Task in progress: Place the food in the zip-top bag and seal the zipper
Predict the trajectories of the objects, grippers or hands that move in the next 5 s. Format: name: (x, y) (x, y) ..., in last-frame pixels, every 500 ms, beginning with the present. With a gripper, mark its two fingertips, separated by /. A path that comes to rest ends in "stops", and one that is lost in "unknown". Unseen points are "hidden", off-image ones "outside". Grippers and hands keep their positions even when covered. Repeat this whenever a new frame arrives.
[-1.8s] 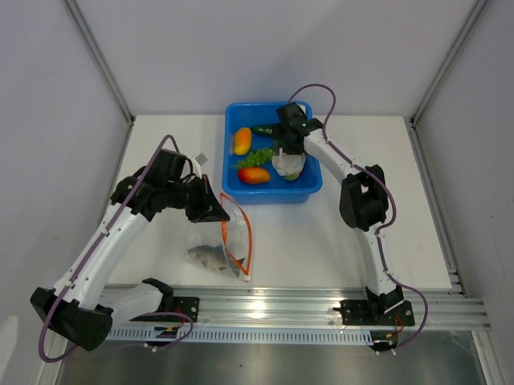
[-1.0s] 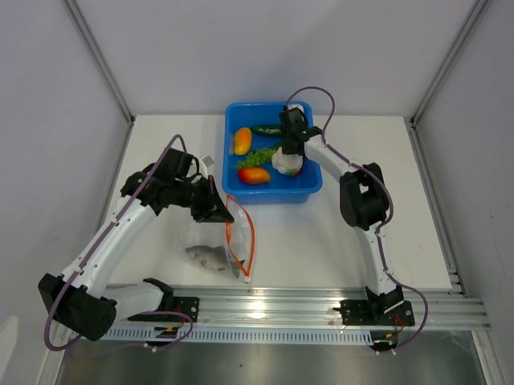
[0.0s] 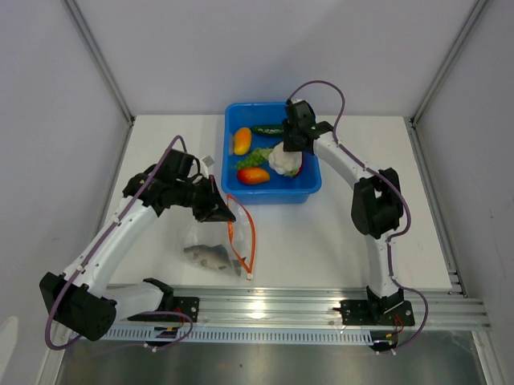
clear zip-top bag with orange zipper: (222, 241) (222, 237) (227, 230) (229, 228) (232, 226) (231, 230) (234, 233) (237, 238) (237, 240) (238, 239) (244, 233)
white cauliflower: (285, 159) (289, 147) (272, 197) (268, 223) (262, 225) (250, 228) (237, 232) (235, 237) (236, 238) (234, 238) (245, 239)
grey fish: (212, 257) (214, 254) (220, 249) (223, 245) (227, 243) (224, 247) (230, 253) (231, 260) (230, 261) (232, 261) (250, 256)
robot's left gripper: (235, 218)/(235, 218) (236, 212)/(236, 212) (239, 205)/(239, 205) (241, 202)/(241, 202) (243, 206)/(243, 206) (246, 208)/(246, 208) (247, 208)/(247, 208) (246, 211)/(246, 211) (245, 213)/(245, 213) (243, 215)/(243, 215) (234, 218)/(234, 218)
robot's right gripper: (287, 148)/(291, 147) (292, 134)/(297, 134) (272, 180)/(277, 178) (269, 208)/(274, 205) (260, 209)/(265, 207) (250, 212)/(254, 209) (244, 219)/(244, 219) (264, 207)/(268, 204) (271, 237)/(279, 231) (269, 243)/(269, 243) (249, 216)/(249, 216)

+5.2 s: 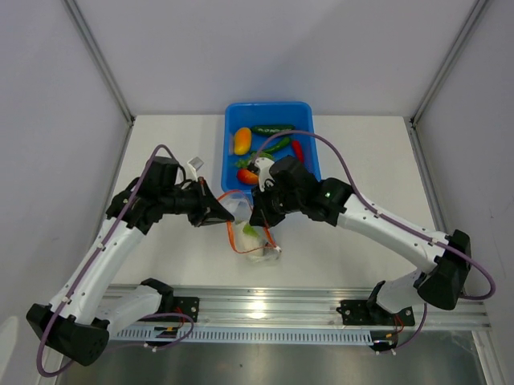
white cauliflower: (251, 240) (249, 241) (246, 238) (243, 238) (240, 239) (239, 239) (240, 239) (240, 238) stops
green grapes: (255, 160) (255, 160) (255, 160) (255, 160) (254, 161) (253, 161) (250, 160) (250, 160) (253, 148) (257, 129) (256, 139)
robot's left gripper: (233, 218)/(233, 218) (231, 217)/(231, 217) (231, 222)/(231, 222) (225, 238)/(225, 238) (217, 245)/(217, 245) (215, 247)/(215, 247) (216, 247)/(216, 247) (217, 245)/(217, 245) (220, 243)/(220, 243) (222, 242)/(222, 242) (225, 237)/(225, 237)
robot's right gripper: (250, 223)/(250, 223) (246, 210)/(258, 201) (245, 146)/(272, 140) (258, 139)/(283, 140) (256, 155)/(279, 158) (252, 159)/(273, 162) (258, 158)/(264, 159) (260, 155)/(260, 155) (261, 139)/(261, 139) (264, 112)/(264, 112) (262, 129)/(262, 129)

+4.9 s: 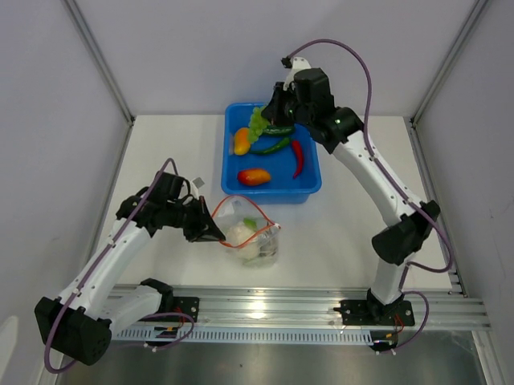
green grapes: (258, 124) (251, 176) (253, 206) (247, 223) (246, 229) (229, 241) (227, 241) stops
robot's left gripper: (224, 238)/(224, 238) (227, 232)/(227, 232) (227, 227)/(227, 227) (225, 225)/(225, 225) (224, 225)/(224, 225) (221, 228)/(221, 228) (220, 232)/(220, 232) (220, 232)/(220, 232) stops
robot's right gripper: (264, 113)/(264, 113) (259, 164)/(259, 164) (257, 194)/(257, 194) (251, 214)/(251, 214) (246, 217)/(246, 217) (223, 238)/(237, 225) (230, 204)/(247, 190) (245, 138)/(268, 131) (256, 141)/(279, 138) (251, 164)/(272, 163) (249, 173)/(271, 174)

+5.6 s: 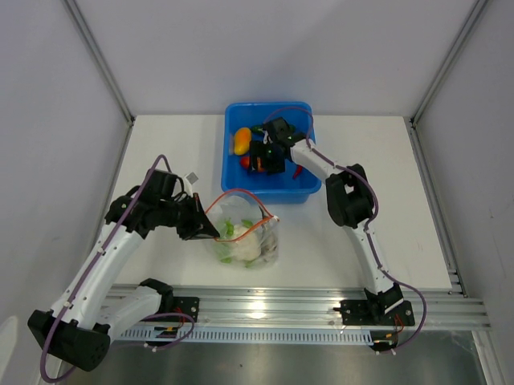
red-orange mango: (256, 164) (253, 164) (250, 163) (250, 162) (249, 162) (248, 160) (257, 157) (259, 164) (253, 187) (247, 190) (243, 204)
robot's left gripper: (218, 235)/(218, 235) (219, 235)/(219, 235) (221, 236)/(221, 236) (223, 236)/(223, 236) (222, 237)/(222, 237) (222, 238)/(222, 238) (223, 236)/(223, 236) (228, 230)/(228, 230) (226, 230)/(226, 230) (224, 224)/(224, 224) (223, 223)/(223, 223)
robot's right gripper: (250, 174)/(267, 174) (260, 173)/(262, 173) (257, 172)/(273, 172) (247, 161)/(267, 163) (238, 167)/(255, 169) (243, 166)/(256, 166) (250, 164)/(263, 165) (261, 158)/(276, 157) (255, 211)/(269, 200) (246, 208)/(260, 196) (247, 224)/(260, 211)

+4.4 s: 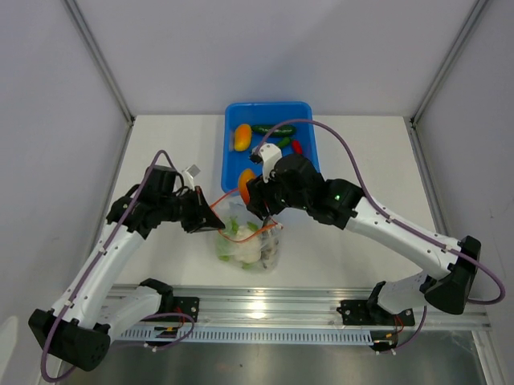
red-orange mango: (249, 188) (243, 200) (244, 213) (247, 217) stops
red chili pepper: (298, 159) (298, 159) (298, 159) (298, 159) hidden (298, 159) (301, 159) (301, 158) (291, 158) (283, 155) (278, 138)
green chili pepper: (271, 148) (271, 148) (271, 148) (271, 148) (271, 148) (272, 148) (273, 148) (272, 149) (270, 151) (259, 162) (259, 162)
robot's right gripper: (249, 206)/(263, 195) (247, 218)/(260, 205) (248, 231)/(259, 218) (247, 239)/(264, 217) (248, 202)/(272, 182) (269, 127)/(295, 124) (283, 145)/(305, 142) (286, 151)/(306, 148) (285, 158)/(300, 156) (284, 159)/(288, 159) (281, 138)/(285, 138)

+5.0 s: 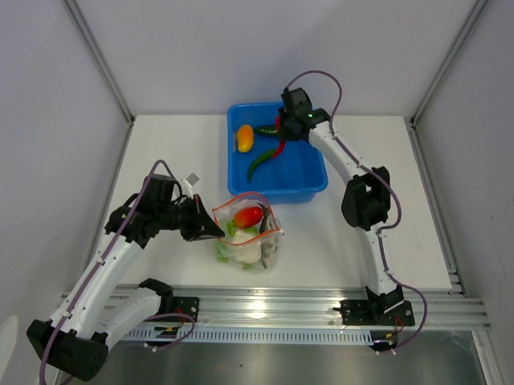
clear zip-top bag with orange zipper: (247, 233) (247, 233) (247, 234) (247, 235) (247, 243) (247, 244) (244, 244) (243, 244) (243, 240) (244, 232) (243, 231)
white cauliflower: (246, 248) (246, 248) (246, 248) (246, 249) (244, 254) (244, 256) (241, 260) (240, 261) (241, 253) (244, 236) (244, 232)
green grapes: (225, 241) (225, 241) (225, 241) (225, 241) (226, 243) (225, 245) (221, 250) (218, 253) (221, 246) (225, 231) (226, 228)
red-orange mango: (248, 217) (248, 217) (248, 219) (247, 221) (247, 225) (247, 227) (245, 228) (244, 229) (243, 228) (241, 227) (235, 240)
red chili pepper: (279, 137) (264, 145) (259, 181) (253, 217) (255, 229) (254, 238) (250, 234) (247, 232) (246, 235) (244, 242) (244, 249)
grey fish: (269, 238) (269, 238) (269, 240) (268, 242) (267, 252) (266, 253) (265, 252) (264, 252) (264, 248) (264, 240) (263, 240)
robot's left gripper: (224, 234)/(224, 234) (224, 230)/(224, 230) (224, 232)/(224, 232) (224, 231)/(224, 231) (225, 228)/(225, 228) (224, 229)/(224, 229) (222, 226)/(222, 226) (221, 226)/(221, 226) (221, 226)/(221, 226) (214, 229)/(214, 229) (215, 226)/(215, 226)
robot's right gripper: (281, 138)/(285, 138) (263, 145)/(267, 144) (246, 193)/(248, 190) (250, 217)/(252, 213) (257, 232)/(258, 227) (250, 244)/(255, 229) (251, 221)/(261, 206) (257, 206)/(268, 195) (259, 214)/(259, 214) (251, 205)/(251, 205) (251, 209)/(251, 209)

